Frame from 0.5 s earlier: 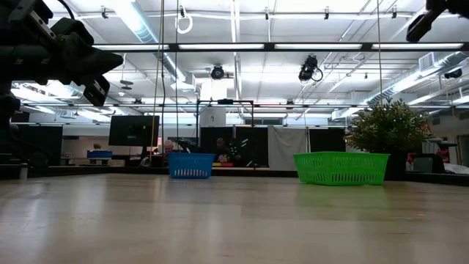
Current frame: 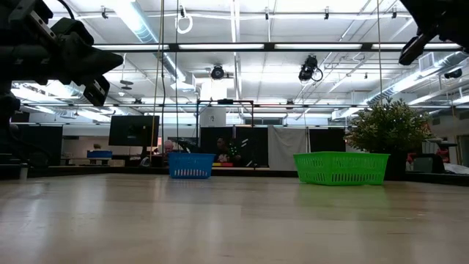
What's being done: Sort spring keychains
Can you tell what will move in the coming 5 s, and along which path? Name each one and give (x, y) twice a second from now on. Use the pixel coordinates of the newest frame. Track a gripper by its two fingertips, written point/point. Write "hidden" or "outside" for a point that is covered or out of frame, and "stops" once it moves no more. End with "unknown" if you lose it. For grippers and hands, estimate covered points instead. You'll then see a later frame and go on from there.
robot's right gripper: outside (384, 29)/(384, 29) (381, 60)/(381, 60) (381, 67)/(380, 68) stops

